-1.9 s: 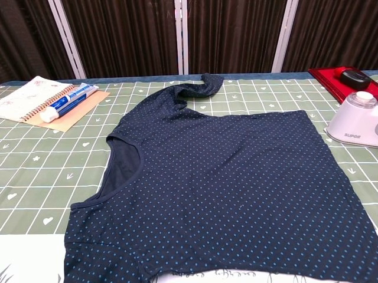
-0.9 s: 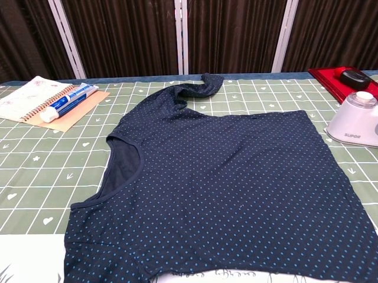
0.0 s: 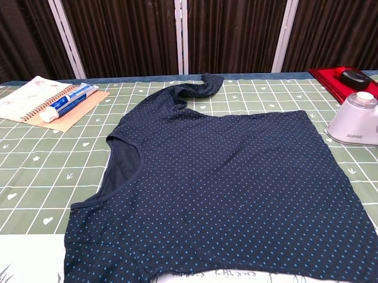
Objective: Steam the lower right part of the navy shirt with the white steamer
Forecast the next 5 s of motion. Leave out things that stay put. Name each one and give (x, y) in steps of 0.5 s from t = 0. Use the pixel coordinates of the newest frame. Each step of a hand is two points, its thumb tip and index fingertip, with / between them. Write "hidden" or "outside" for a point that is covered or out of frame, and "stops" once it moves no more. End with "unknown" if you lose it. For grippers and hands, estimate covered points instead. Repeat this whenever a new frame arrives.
white handheld steamer: (366, 120) (366, 119) (367, 118) (367, 108) (343, 103) (272, 134) (238, 173) (263, 172) (309, 158) (301, 171) (277, 194)
right robot hand: outside outside outside outside outside (289, 130)/(270, 110) (262, 163)/(239, 145) (285, 165)/(263, 146) (330, 155)/(310, 133) (325, 167)/(303, 145) (305, 187)/(278, 166)

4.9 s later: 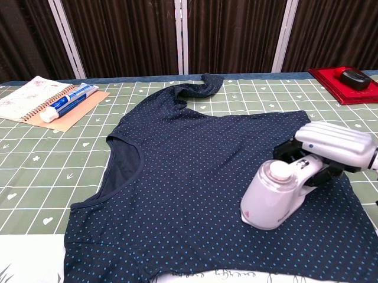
white handheld steamer: (279, 190) (264, 219) (295, 187) (311, 172) (279, 202) (276, 210) (311, 181) (345, 126) (360, 108) (369, 120) (371, 122)
right robot hand: (307, 183)/(280, 162) (295, 207)/(262, 188) (324, 179)/(295, 159) (335, 167)/(311, 145) (308, 190)/(277, 170) (304, 196)/(271, 178) (337, 170)/(307, 151) (368, 124)/(348, 103) outside outside outside

